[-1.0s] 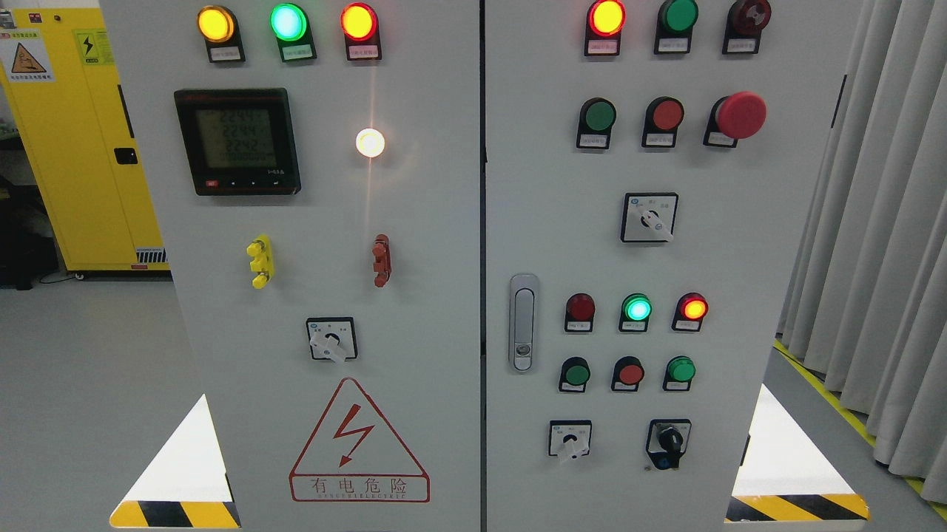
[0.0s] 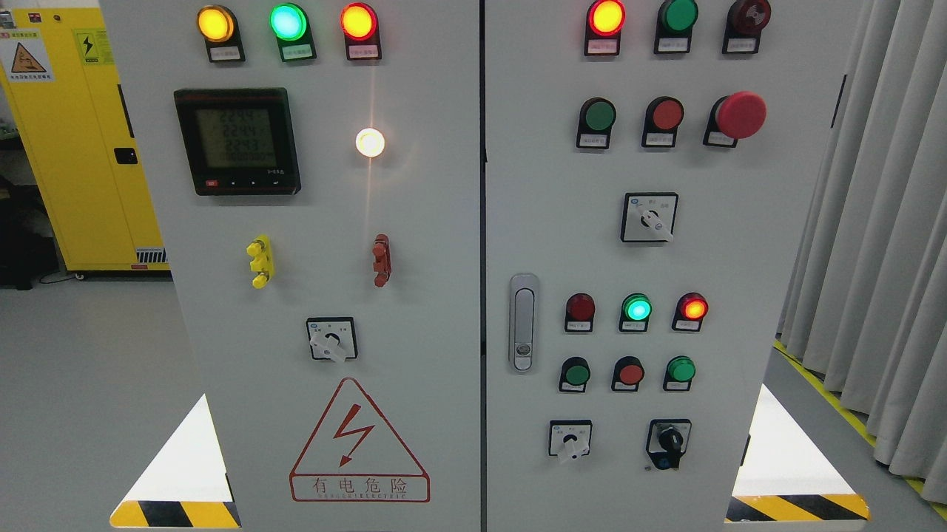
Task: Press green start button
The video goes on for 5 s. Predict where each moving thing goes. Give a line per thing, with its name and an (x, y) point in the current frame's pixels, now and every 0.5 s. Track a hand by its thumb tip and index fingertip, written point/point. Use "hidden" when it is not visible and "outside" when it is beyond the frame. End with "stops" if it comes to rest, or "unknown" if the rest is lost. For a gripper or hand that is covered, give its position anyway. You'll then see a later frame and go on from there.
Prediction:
right robot hand: outside outside outside outside outside (624, 531)/(607, 498) (610, 528)/(600, 433) (601, 508)/(594, 402) (588, 494)/(578, 391) (580, 484)/(572, 385) (577, 479)/(570, 382)

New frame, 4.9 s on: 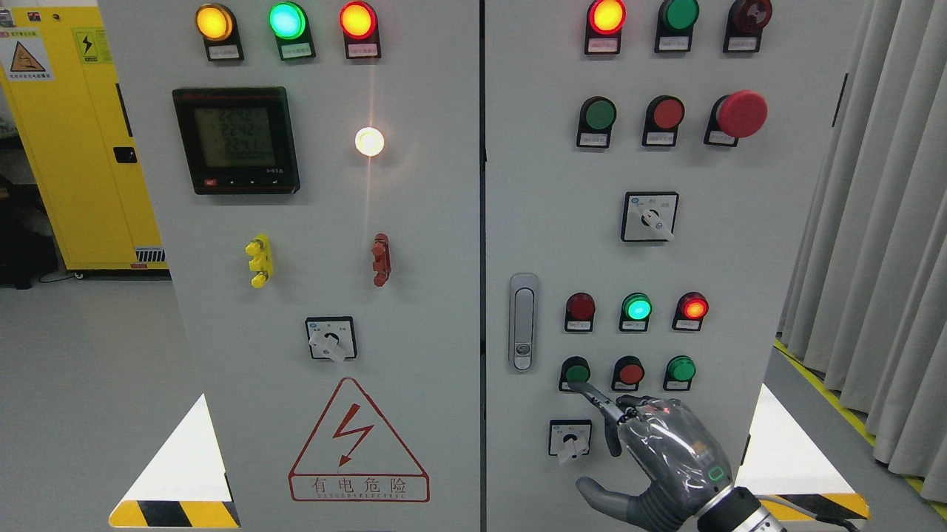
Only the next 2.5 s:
right robot hand: (577, 480)/(570, 383) (578, 474)/(571, 379) (581, 469)/(575, 375) (584, 464)/(581, 368) (579, 496)/(583, 390) (599, 528)/(615, 413)

